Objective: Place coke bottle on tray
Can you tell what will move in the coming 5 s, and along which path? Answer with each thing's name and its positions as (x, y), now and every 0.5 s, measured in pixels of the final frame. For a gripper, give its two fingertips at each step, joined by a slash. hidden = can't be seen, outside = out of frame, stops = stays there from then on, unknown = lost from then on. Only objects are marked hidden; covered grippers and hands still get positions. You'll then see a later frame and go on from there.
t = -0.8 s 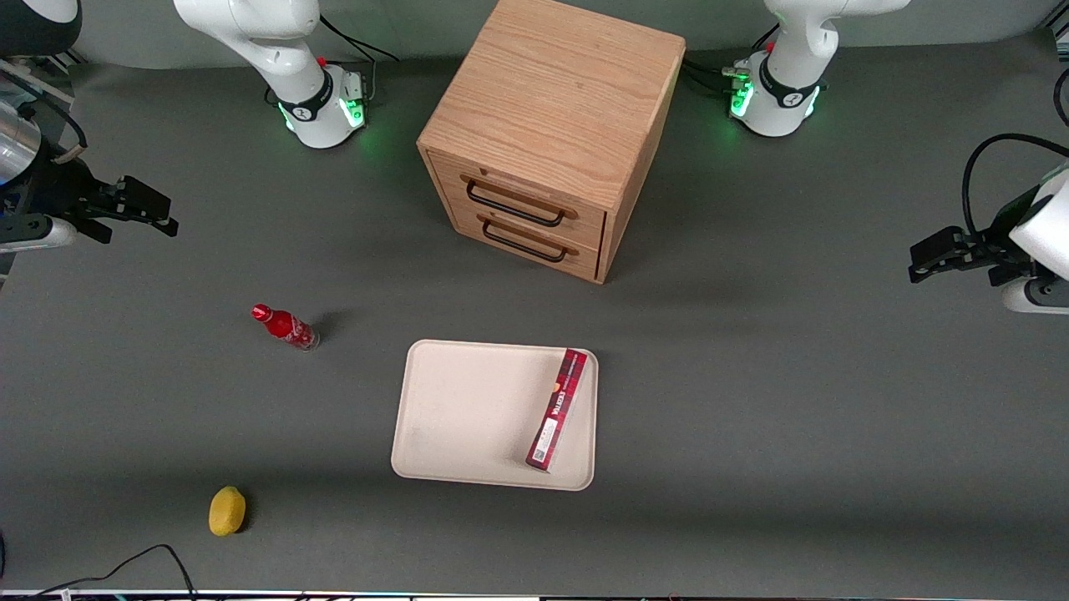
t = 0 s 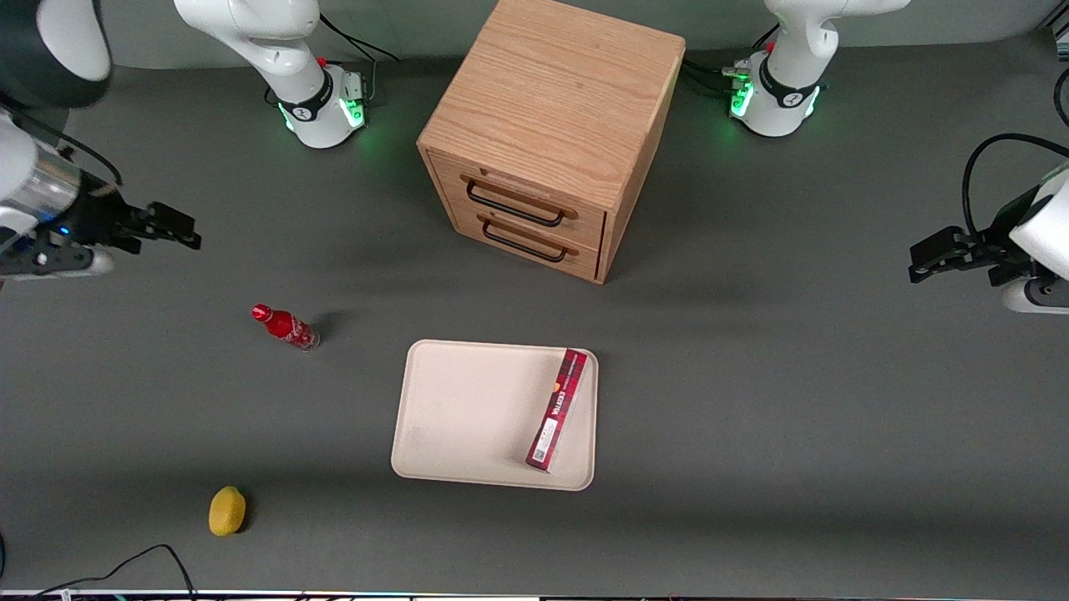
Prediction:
red coke bottle: (287, 327) (287, 327) (287, 327) (286, 324) (284, 322) (285, 328) (286, 334) (353, 392) (406, 438) stops
left gripper: (200, 244)/(194, 224) (259, 294)/(258, 275) (276, 312)/(278, 293) (275, 312)/(279, 294) (269, 310)/(274, 295) (268, 319)/(274, 306) (267, 329)/(274, 317) (346, 385)/(354, 375) (408, 431)/(416, 419) (381, 405)/(390, 389) (281, 295)/(285, 276)

